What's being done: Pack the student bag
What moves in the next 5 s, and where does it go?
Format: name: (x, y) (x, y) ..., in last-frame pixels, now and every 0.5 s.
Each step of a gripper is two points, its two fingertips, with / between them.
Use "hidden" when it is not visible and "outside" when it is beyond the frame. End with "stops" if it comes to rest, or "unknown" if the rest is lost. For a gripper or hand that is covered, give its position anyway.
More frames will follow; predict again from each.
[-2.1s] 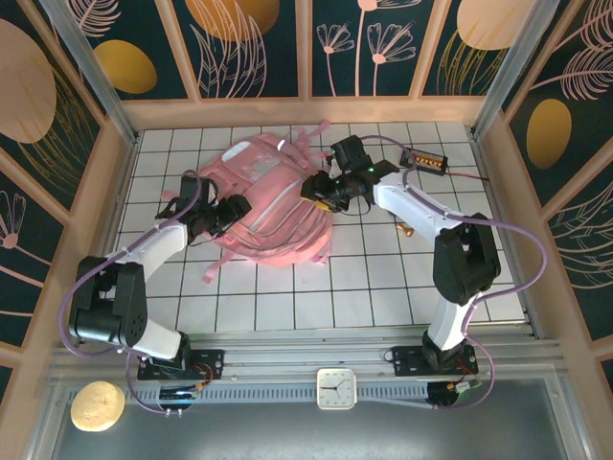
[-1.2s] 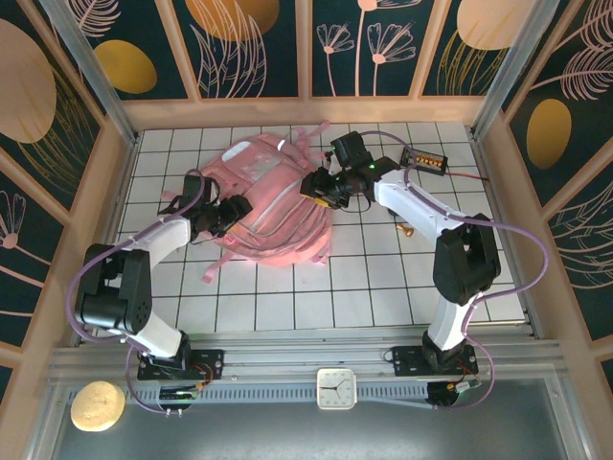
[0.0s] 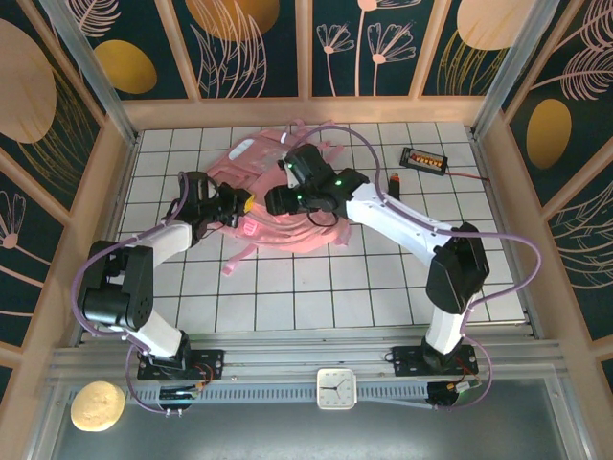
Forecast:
robot's left gripper: (252, 198)/(253, 197) (253, 194)/(253, 193) (253, 194)/(254, 193) (255, 194)/(255, 193) (252, 197)/(252, 197) (245, 198)/(245, 198) (246, 195)/(247, 194) (249, 191)/(249, 190) (251, 185)/(251, 185) (255, 187)/(255, 187) (256, 191)/(256, 190)
robot's right gripper: (271, 205)/(288, 202) (272, 221)/(287, 217) (276, 215)/(286, 212) (281, 214)/(281, 214) (295, 211)/(296, 211) (297, 208)/(312, 204) (268, 215)/(285, 208) (268, 204)/(286, 197) (279, 202)/(279, 201) (287, 203)/(288, 203) (290, 204)/(291, 203)

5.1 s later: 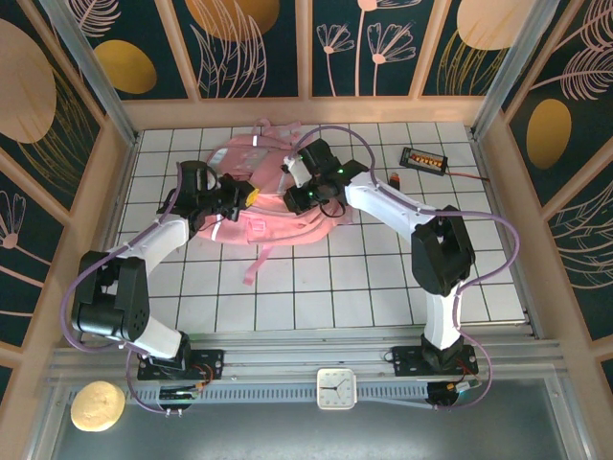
robot's left gripper: (256, 191)/(256, 190) (253, 191)/(253, 191) (253, 192)/(253, 191) (250, 193)/(250, 193) (233, 188)/(234, 188) (219, 200)/(225, 183) (238, 204)/(241, 188) (240, 218)/(247, 190) (245, 209)/(245, 208) (237, 210)/(237, 209) (229, 209)/(230, 209)
robot's right gripper: (289, 204)/(291, 203) (288, 208)/(294, 205) (291, 209)/(292, 209) (311, 200)/(311, 200) (288, 215)/(288, 215) (269, 225)/(269, 225) (267, 222)/(268, 222) (263, 222)/(263, 222) (261, 221)/(262, 221) (283, 221)/(283, 221) (311, 206)/(312, 206)

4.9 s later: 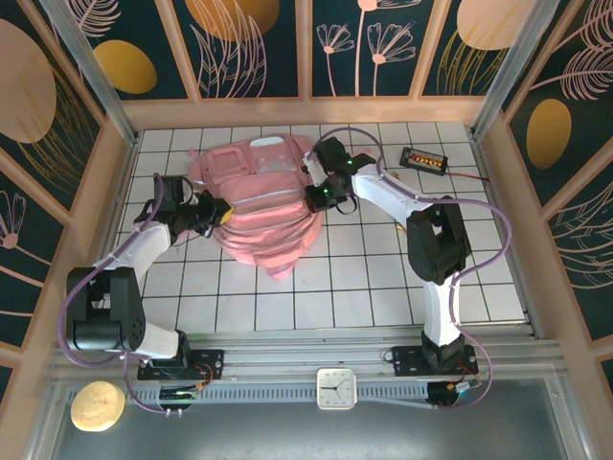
pink backpack: (261, 198) (266, 191) (274, 196) (279, 199) (279, 199) (279, 199) (280, 198) (283, 194) (287, 188) (285, 183) (285, 183)
robot's left gripper: (230, 210)/(230, 210) (222, 186)/(227, 179) (216, 208)/(226, 187) (235, 211)/(242, 190) (241, 212)/(247, 196) (246, 209)/(246, 208) (249, 208)/(250, 208) (251, 209)/(256, 201) (237, 209)/(253, 187) (221, 188)/(244, 173) (159, 204)/(193, 191)
robot's right gripper: (312, 207)/(312, 207) (289, 222)/(289, 222) (269, 234)/(270, 234) (269, 234)/(270, 234) (268, 236)/(269, 235) (270, 235)/(270, 235) (301, 225)/(302, 225) (309, 213)/(309, 213) (331, 197)/(332, 196) (316, 194)/(344, 191) (388, 177)/(421, 179)

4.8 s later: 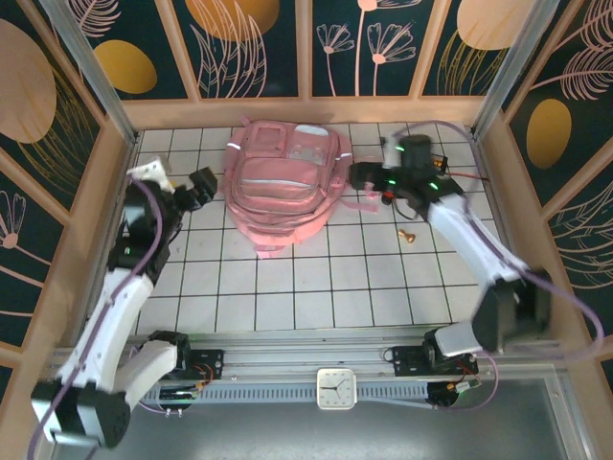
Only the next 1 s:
small brass piece: (407, 236) (402, 240) (395, 242)
robot's left gripper: (175, 182)/(206, 170) (156, 223)/(190, 211) (147, 229)/(180, 217)
robot's right gripper: (352, 174)/(383, 174) (403, 203)/(434, 206) (409, 211)/(440, 213)

